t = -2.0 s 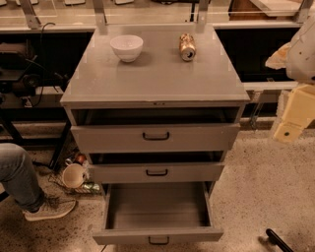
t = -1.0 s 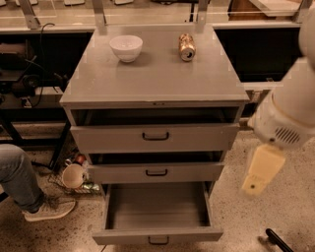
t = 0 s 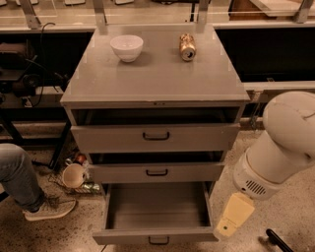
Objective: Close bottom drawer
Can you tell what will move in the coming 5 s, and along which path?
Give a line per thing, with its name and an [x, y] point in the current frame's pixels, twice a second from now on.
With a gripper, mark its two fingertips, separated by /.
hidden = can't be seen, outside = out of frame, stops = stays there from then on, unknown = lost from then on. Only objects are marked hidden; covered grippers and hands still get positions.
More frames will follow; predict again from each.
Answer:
robot gripper with yellow fingers: [222, 239]/[216, 233] [215, 247]/[209, 242] [188, 250]/[183, 250] [173, 250]/[169, 248] [171, 247]/[167, 241] [174, 250]/[170, 244] [179, 248]/[176, 243] [190, 244]/[187, 239] [194, 243]/[191, 237] [195, 243]/[193, 238] [197, 244]/[194, 239]

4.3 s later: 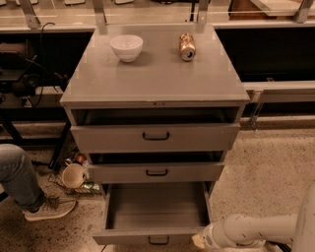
grey drawer with black handle: [158, 213] [158, 213] [158, 213] [157, 211] [157, 207] [158, 204] [157, 200] [157, 197] [157, 196] stops
robot gripper with yellow fingers: [195, 243]/[192, 238] [197, 244]/[194, 239] [198, 245]/[196, 240] [198, 243]/[195, 238] [195, 237]/[192, 233] [191, 232]/[189, 227] [188, 225]/[185, 220] [185, 219]/[183, 214] [183, 215]/[181, 210] [182, 212]/[180, 207] [182, 209]/[180, 204]

